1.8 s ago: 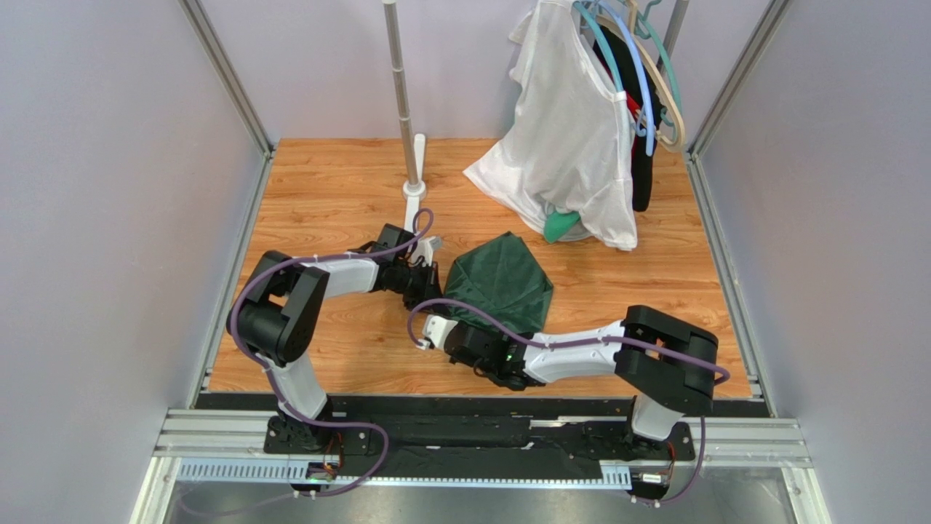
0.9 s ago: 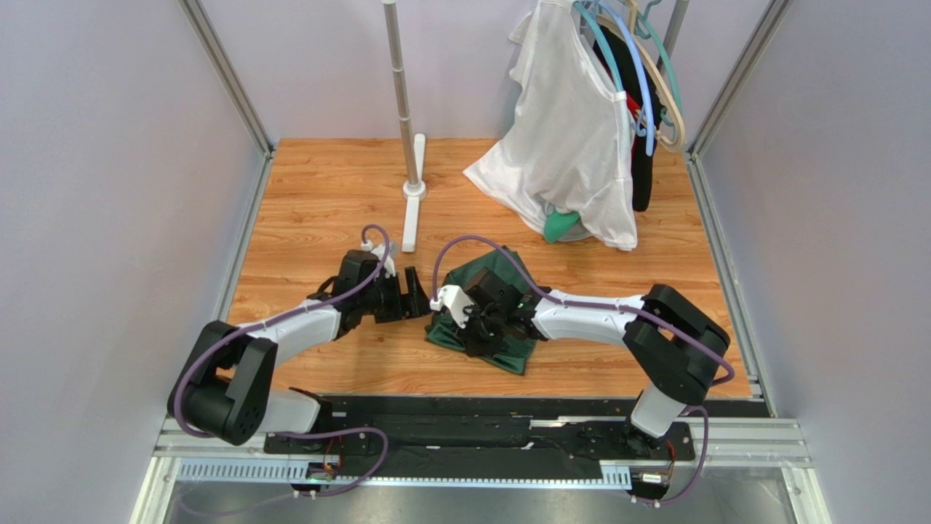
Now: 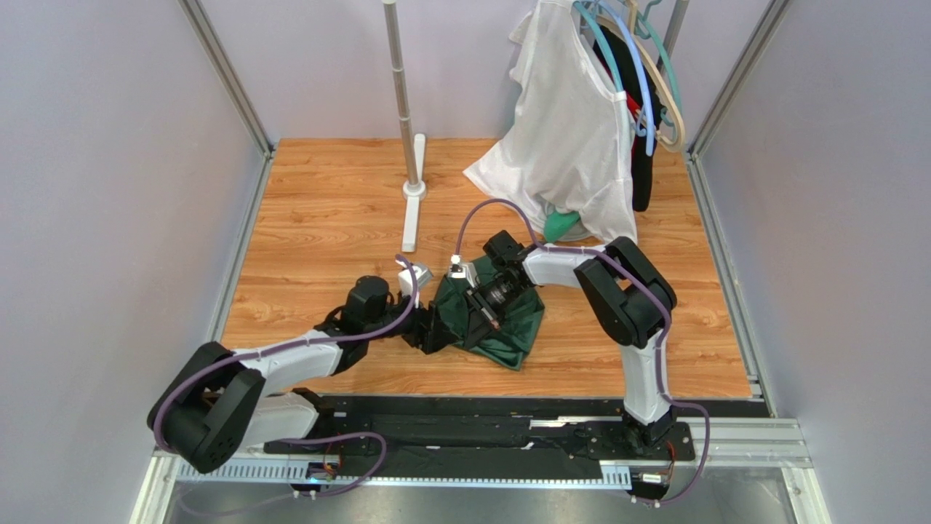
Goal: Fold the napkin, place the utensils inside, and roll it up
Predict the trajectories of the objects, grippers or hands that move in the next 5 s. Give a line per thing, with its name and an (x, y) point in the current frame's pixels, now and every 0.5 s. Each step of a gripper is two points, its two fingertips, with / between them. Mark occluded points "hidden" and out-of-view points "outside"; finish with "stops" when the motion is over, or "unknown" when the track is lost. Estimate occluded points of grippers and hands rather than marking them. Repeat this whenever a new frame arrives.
robot's left gripper: (441, 323)/(458, 337) (456, 317)/(471, 336) (456, 334)/(469, 349) (451, 324)/(466, 340) (449, 315)/(466, 333) (448, 317)/(465, 335) (452, 315)/(468, 332) (455, 319)/(467, 332) stops
robot's right gripper: (466, 346)/(466, 346) (468, 346)/(468, 346) (465, 337)/(465, 337) (465, 335)/(465, 335) (468, 334)/(468, 334) (470, 327)/(470, 327) (471, 326)/(471, 326) (472, 329)/(472, 329) (475, 329)/(471, 326) (478, 323)/(469, 319) (487, 276)/(507, 264)

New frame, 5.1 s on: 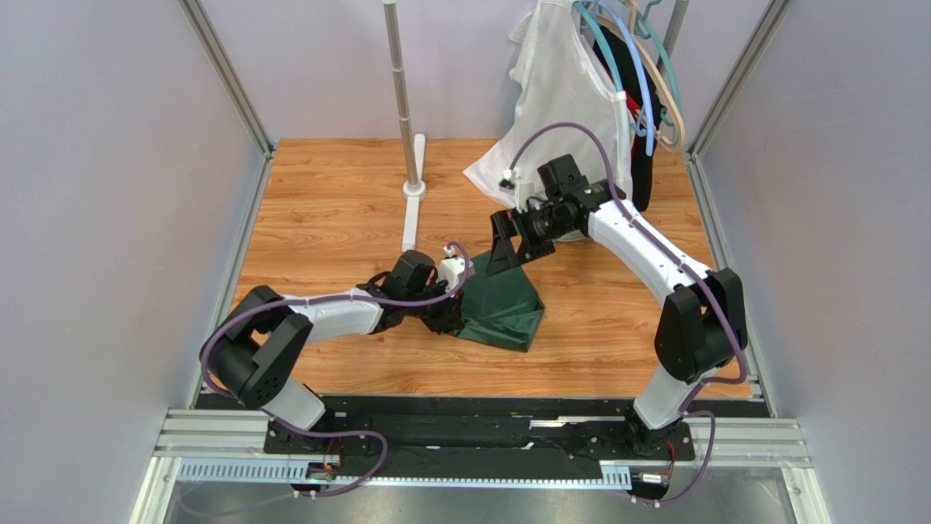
robot's left gripper: (461, 322)/(463, 325) (459, 323)/(462, 326) (460, 325)/(463, 327) (461, 327)/(463, 329) (460, 327)/(463, 330) (451, 321)/(465, 331) (436, 303)/(454, 315) (436, 306)/(452, 318) (437, 305)/(453, 317) (433, 305)/(449, 315) (438, 301)/(445, 305)
robot's right gripper: (489, 274)/(514, 265) (535, 262)/(570, 261) (489, 327)/(515, 302) (490, 344)/(506, 325) (497, 342)/(498, 341) (497, 343)/(497, 343) (498, 340)/(498, 339) (501, 334)/(502, 334) stops

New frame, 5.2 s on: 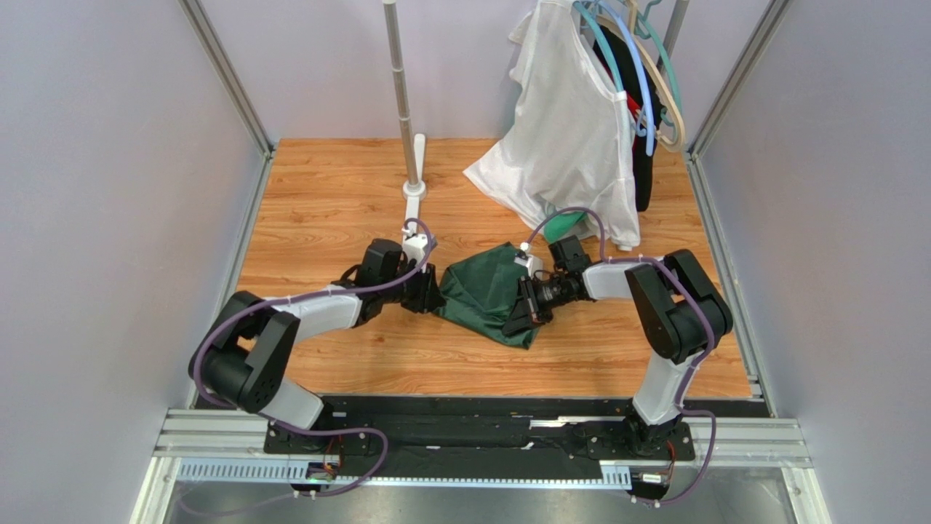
robot's left gripper: (439, 299)/(444, 301) (447, 300)/(447, 300) (447, 303)/(447, 303) (448, 303)/(448, 303) (447, 303)/(447, 303) (442, 301)/(448, 302) (431, 298)/(447, 300) (433, 293)/(448, 297) (452, 286)/(465, 300) (480, 302)/(488, 318) (488, 322)/(493, 337)
robot's right gripper: (504, 330)/(504, 330) (502, 324)/(513, 324) (509, 308)/(534, 302) (501, 333)/(524, 318) (516, 330)/(516, 330) (513, 336)/(513, 336) stops

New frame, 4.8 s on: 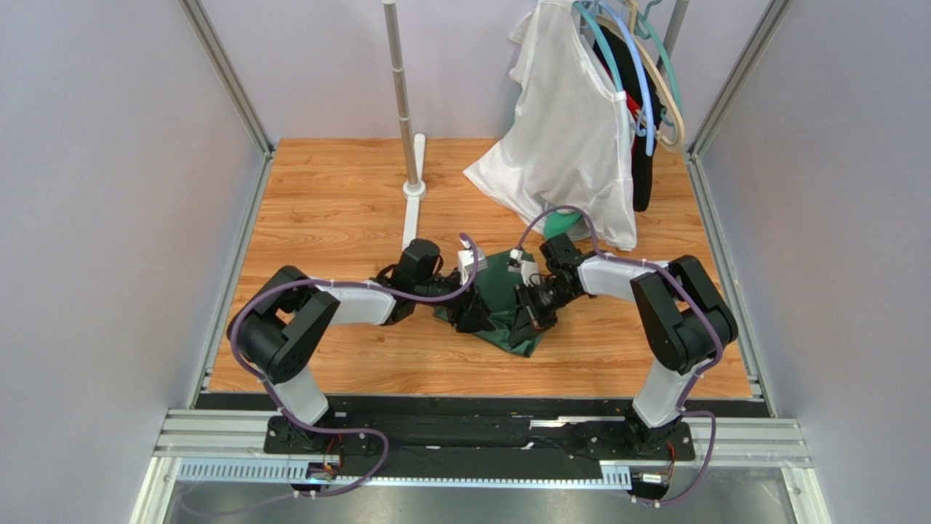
robot's right gripper: (511, 342)/(511, 342) (513, 341)/(513, 341) (514, 341)/(514, 341) (511, 338)/(520, 338) (530, 317)/(553, 317) (530, 339)/(554, 341) (531, 338)/(546, 339) (535, 339)/(535, 339) stops

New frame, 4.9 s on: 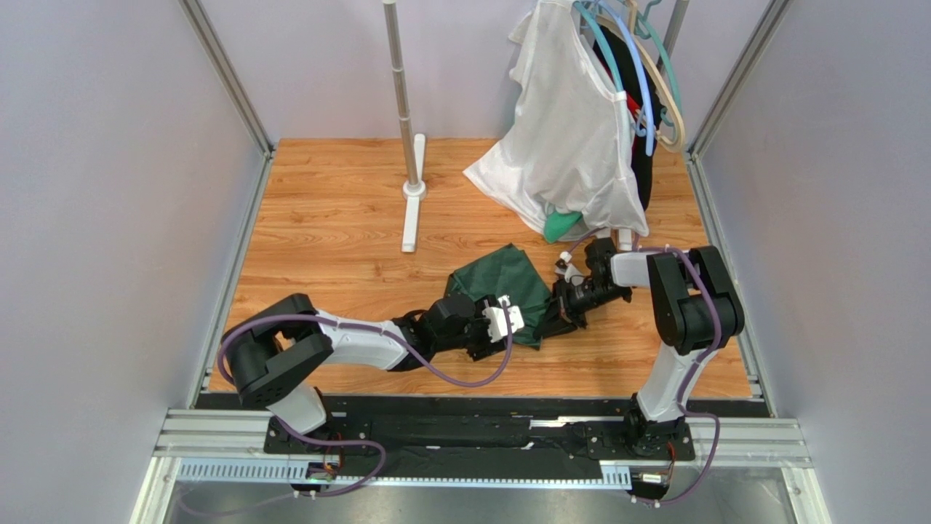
dark green napkin: (499, 295) (498, 295) (498, 295) (498, 295) (498, 295) (498, 294) (498, 294) (497, 298) (487, 304) (479, 309) (476, 309)
white shirt: (563, 143) (563, 143) (563, 143) (563, 143) (563, 143) (563, 143) (564, 145) (568, 158) (542, 162) stops
robot's left gripper: (497, 317)/(505, 341) (497, 311)/(506, 349) (501, 308)/(510, 343) (501, 318)/(509, 346) (509, 323)/(513, 341) (512, 336)/(513, 338) (512, 334)/(512, 334) (512, 334)/(512, 334) (499, 342)/(499, 342) (492, 348)/(492, 348) (488, 348)/(488, 348)
robot's right gripper: (535, 334)/(535, 334) (536, 334)/(536, 334) (537, 334)/(537, 334) (537, 332)/(537, 332) (537, 332)/(537, 332) (538, 327)/(538, 327) (541, 316)/(552, 324) (536, 317)/(552, 311) (503, 343)/(519, 327) (495, 355)/(508, 336) (493, 362)/(505, 340)

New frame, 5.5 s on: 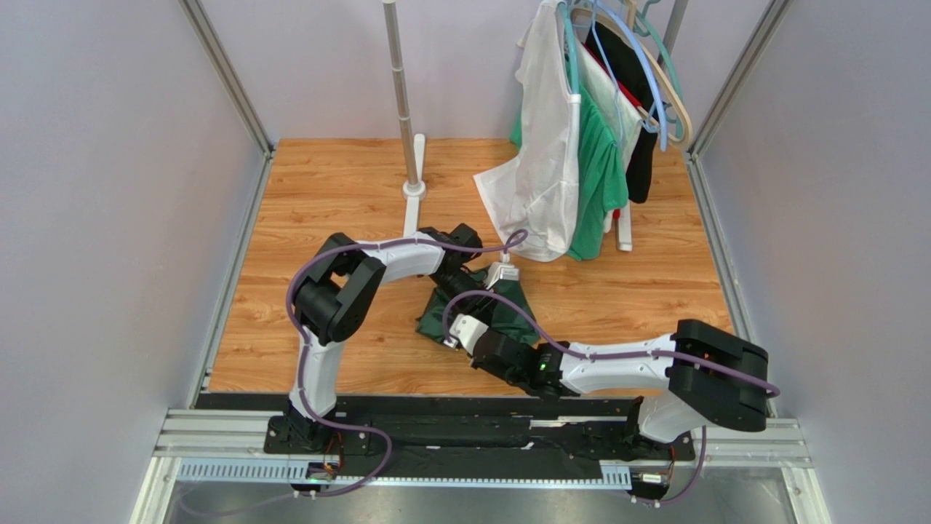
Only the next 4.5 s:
dark green napkin: (476, 307) (487, 303) (483, 306) (490, 309) (496, 310) (501, 309) stops
robot's left gripper: (486, 345)/(490, 350) (471, 300)/(484, 312) (459, 276)/(475, 289) (460, 277)/(473, 292) (450, 275)/(466, 295) (448, 277)/(468, 299) (470, 279)/(491, 303) (485, 288)/(504, 308) (486, 297)/(505, 311) (486, 296)/(505, 307)
robot's right gripper: (494, 352)/(496, 349) (494, 349)/(496, 346) (494, 350)/(496, 348) (497, 348)/(498, 347) (500, 344)/(501, 344) (501, 342)/(503, 342) (504, 340)/(505, 341) (505, 340)/(506, 340) (505, 340)/(506, 340) (509, 333)/(520, 336)

